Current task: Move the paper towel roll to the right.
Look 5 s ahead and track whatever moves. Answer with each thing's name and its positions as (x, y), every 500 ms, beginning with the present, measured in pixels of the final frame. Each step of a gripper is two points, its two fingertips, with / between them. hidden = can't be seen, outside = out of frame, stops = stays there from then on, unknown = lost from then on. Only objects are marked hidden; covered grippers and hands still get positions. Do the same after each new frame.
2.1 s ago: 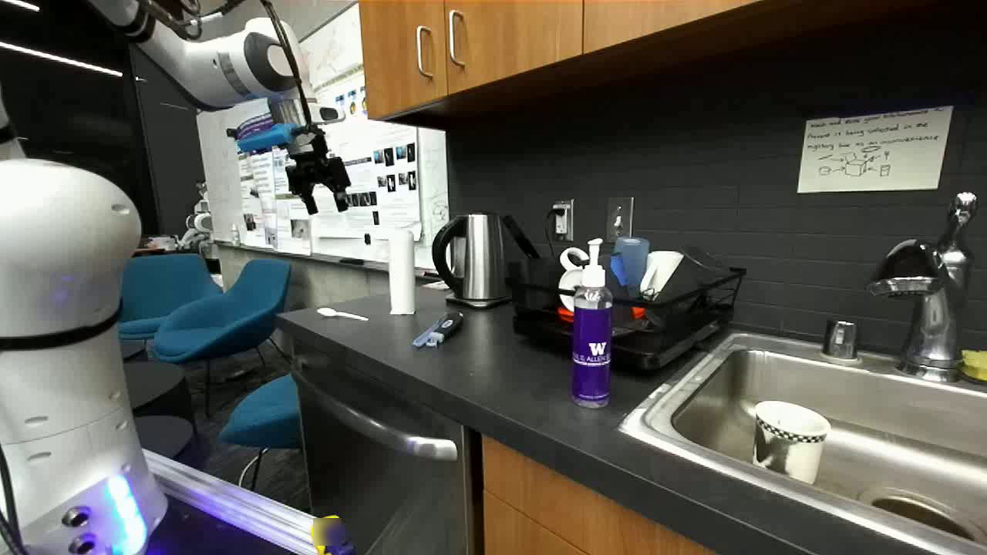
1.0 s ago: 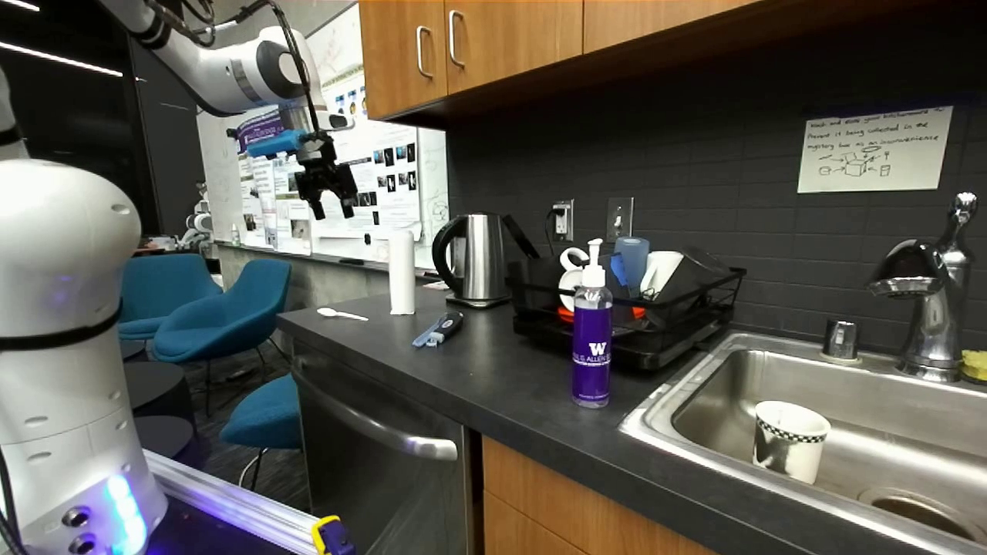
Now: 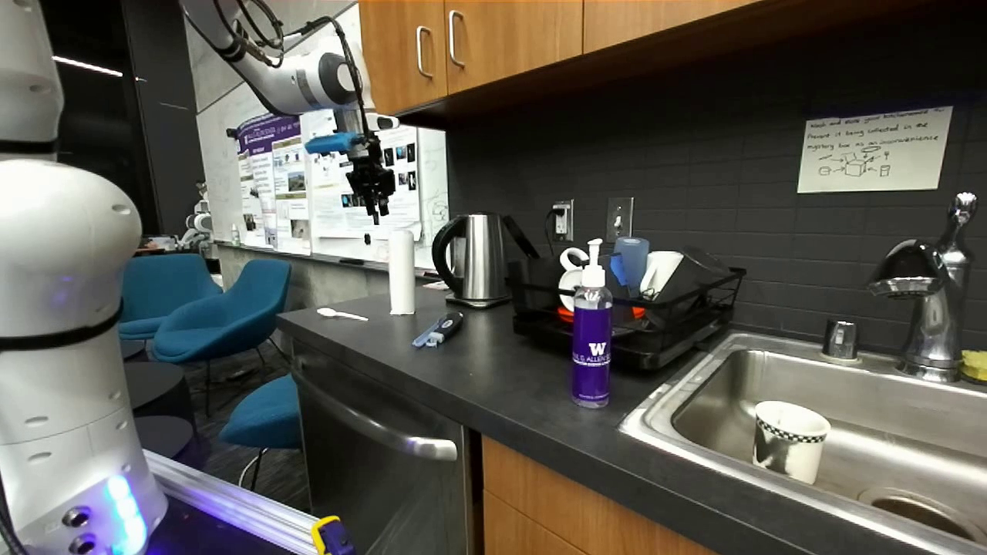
white paper towel roll: (401, 273) (401, 273) (401, 273) (401, 273) (401, 273) (402, 272) (398, 264) (393, 256) (386, 252) (390, 248) (399, 250)
gripper: (386, 214)/(373, 214) (395, 218)/(395, 218) (400, 225)/(400, 225) (399, 229)/(399, 229) (400, 237)/(400, 237) (403, 238)/(398, 239) (400, 231)/(394, 231) (393, 222)/(387, 222) (386, 217)/(381, 217) (390, 211)/(385, 212) (399, 211)/(394, 212)

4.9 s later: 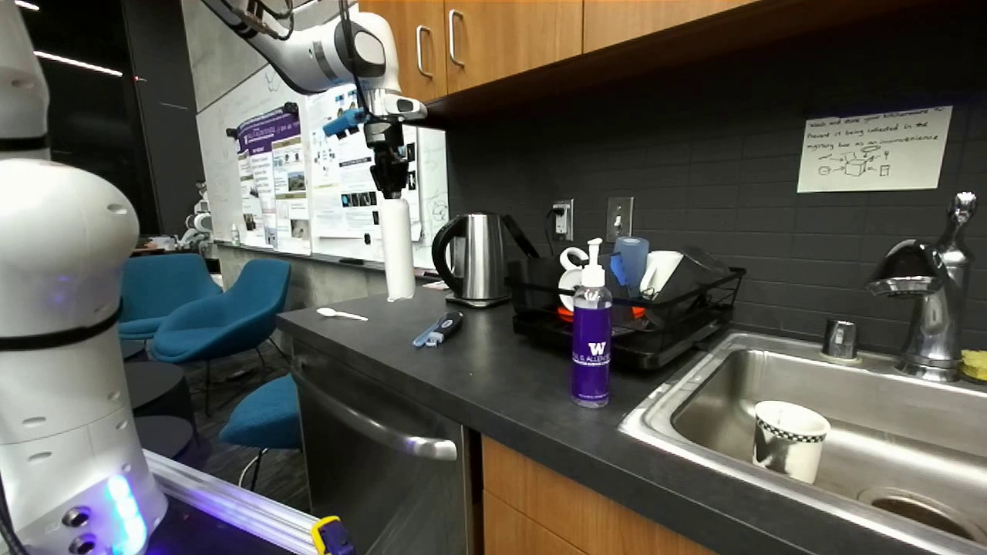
white paper towel roll: (398, 250) (406, 253) (412, 253) (422, 255) (439, 259) (459, 271) (474, 284) (500, 288) (523, 282) (543, 292) (551, 303)
gripper: (398, 211)/(393, 211) (405, 212)/(401, 212) (409, 212)/(405, 212) (420, 210)/(416, 209) (438, 210)/(435, 210) (458, 219)/(454, 220) (475, 228)/(471, 229) (501, 229)/(496, 230) (523, 226)/(518, 226) (544, 234)/(539, 234) (556, 240)/(551, 241)

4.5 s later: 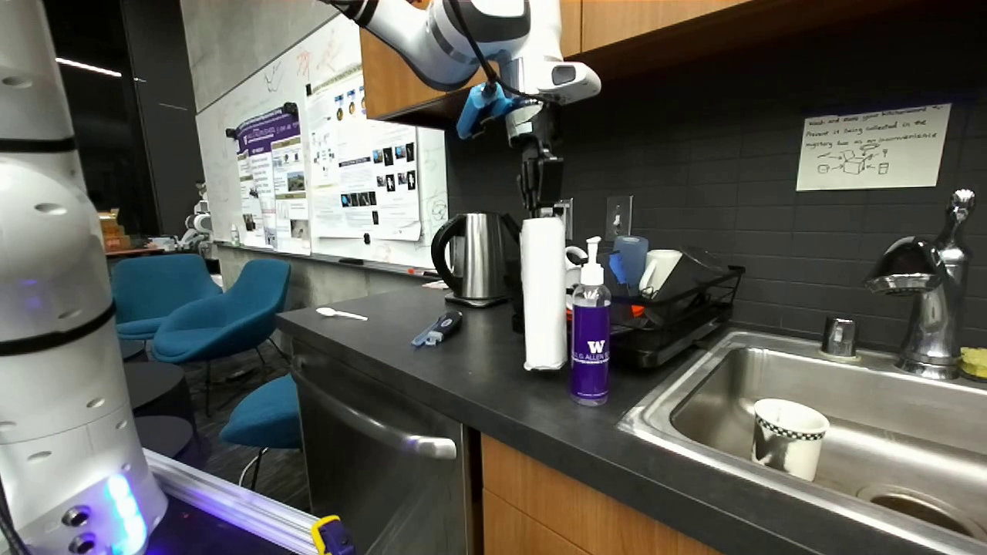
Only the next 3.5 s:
white paper towel roll: (544, 293) (551, 304) (558, 315) stops
gripper: (545, 234)/(540, 235) (556, 240)/(551, 241) (558, 238)/(557, 238) (562, 218)/(561, 218) (542, 196)/(541, 197) (515, 191)/(504, 192) (490, 185)/(468, 186) (461, 193)/(438, 193)

